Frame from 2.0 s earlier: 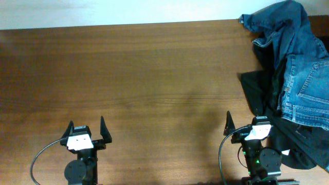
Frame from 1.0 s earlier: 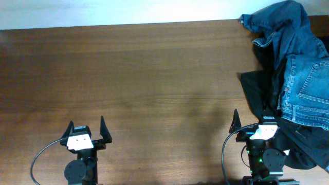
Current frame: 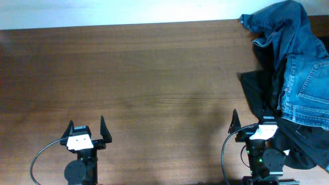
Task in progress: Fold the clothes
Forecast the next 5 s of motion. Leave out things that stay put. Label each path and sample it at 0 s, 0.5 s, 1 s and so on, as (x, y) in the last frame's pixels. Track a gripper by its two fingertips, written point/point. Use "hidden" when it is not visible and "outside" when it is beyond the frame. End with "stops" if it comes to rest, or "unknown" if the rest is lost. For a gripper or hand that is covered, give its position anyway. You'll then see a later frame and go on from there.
blue denim jeans: (296, 62) (296, 62) (296, 62) (296, 62) (296, 61) (295, 57) (288, 42) (261, 51) (235, 60) (208, 69) (208, 69)
robot's left gripper: (72, 122)/(100, 118) (76, 121)/(104, 119) (73, 106)/(102, 103) (78, 93)/(106, 92) (80, 91)/(107, 89) (80, 90)/(107, 88) (81, 90)/(107, 88) (80, 89)/(107, 88) (80, 88)/(107, 87) (97, 80)/(122, 85) (150, 76)/(173, 86)
robot's right gripper: (235, 110)/(262, 111) (243, 109)/(272, 112) (246, 96)/(275, 99) (286, 94)/(313, 107) (276, 99)/(300, 110) (291, 97)/(292, 97) (297, 66)/(299, 67) (231, 35)/(233, 35) (163, 59)/(181, 44) (223, 61)/(252, 56) (281, 72)/(309, 85)

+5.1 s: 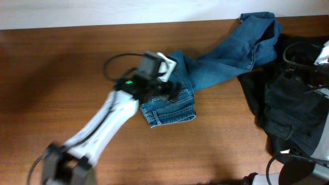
blue denim jeans: (208, 69) (208, 69) (208, 69) (208, 69) (210, 62) (177, 61) (151, 63) (149, 63) (149, 63) (152, 63) (159, 67)
robot's left gripper: (158, 80)/(180, 90) (176, 99)/(195, 113) (177, 99)/(196, 112) (179, 104)/(198, 109) (170, 94)/(170, 94) (69, 59)/(70, 59) (36, 75)/(52, 62) (42, 86)/(60, 73) (55, 91)/(73, 80) (59, 88)/(77, 77) (59, 88)/(77, 77)
robot's right gripper: (286, 73)/(313, 87) (285, 73)/(312, 87) (284, 73)/(312, 87) (284, 73)/(312, 87) (284, 73)/(312, 87) (284, 73)/(312, 87) (280, 72)/(307, 84) (245, 53)/(269, 56) (229, 42)/(249, 44) (235, 50)/(235, 50) (268, 61)/(269, 61)

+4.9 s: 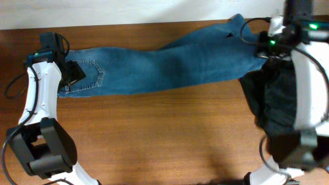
blue denim jeans: (157, 64) (170, 79) (170, 79) (170, 79) (170, 79) (170, 79) (166, 87) (160, 92) (170, 92) (164, 102) (161, 104)
robot's left gripper: (59, 88)/(77, 77) (60, 96)/(80, 85) (51, 97)/(71, 81) (44, 93)/(61, 79) (50, 95)/(64, 83) (59, 88)/(59, 88) (52, 101)/(52, 101) (53, 88)/(54, 87) (86, 94)/(86, 94) (79, 96)/(92, 95) (52, 100)/(74, 87)
robot's right gripper: (259, 53)/(259, 53) (272, 80)/(276, 81) stops

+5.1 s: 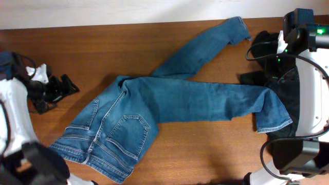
blue denim jeans: (161, 104) (150, 91) (139, 79) (137, 74) (137, 74) (137, 74) (130, 81) (125, 87) stops
robot's left gripper: (58, 105)/(78, 91) (79, 122)/(89, 113) (50, 58)/(50, 58) (42, 70)/(63, 62) (49, 105)/(71, 93) (51, 117)/(70, 106) (53, 126)/(53, 126) (19, 130)/(19, 130) stops
robot's right gripper: (273, 78)/(277, 79) (273, 78)/(277, 79) (273, 79)/(277, 79) (273, 79)/(277, 79) (273, 79)/(277, 79) (272, 79)/(277, 79) (272, 79)/(277, 79) (264, 84)/(268, 84) (247, 103)/(256, 104) (251, 105)/(262, 110) (248, 107)/(249, 107)

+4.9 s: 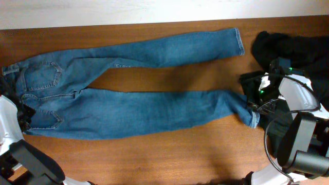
blue denim jeans: (123, 89) (137, 82) (134, 91) (132, 93) (130, 95) (130, 97) (130, 101) stops
robot's left gripper: (20, 130)/(20, 130) (20, 130)/(20, 130) (20, 133)/(20, 133) (7, 141)/(19, 128) (59, 81)/(59, 81) (79, 96)/(79, 96) (69, 112)/(73, 110) (57, 109)/(73, 103) (51, 108)/(71, 99) stops
robot's right gripper: (246, 108)/(251, 110) (282, 81)/(282, 81) (282, 103)/(289, 107) (256, 72)/(265, 73) (246, 59)/(246, 59) (208, 43)/(208, 43) (211, 52)/(216, 52) (223, 35)/(244, 34) (238, 63)/(261, 66) stops

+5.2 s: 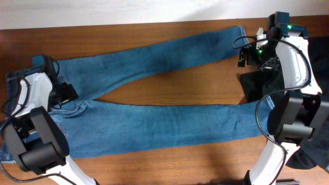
robot's left gripper: (52, 109)/(71, 99) (47, 110)/(68, 99) (42, 124)/(63, 108) (46, 131)/(67, 115) (49, 140)/(68, 123) (49, 140)/(68, 123) (49, 140)/(68, 123) (47, 141)/(66, 124) (33, 168)/(45, 142) (34, 164)/(43, 139) (38, 165)/(48, 140)
robot's right gripper: (238, 65)/(261, 68) (241, 72)/(265, 76) (248, 82)/(276, 91) (272, 106)/(295, 124) (266, 114)/(284, 132) (266, 116)/(283, 132) (270, 122)/(270, 122) (272, 95)/(273, 95) (271, 96)/(271, 96) stops

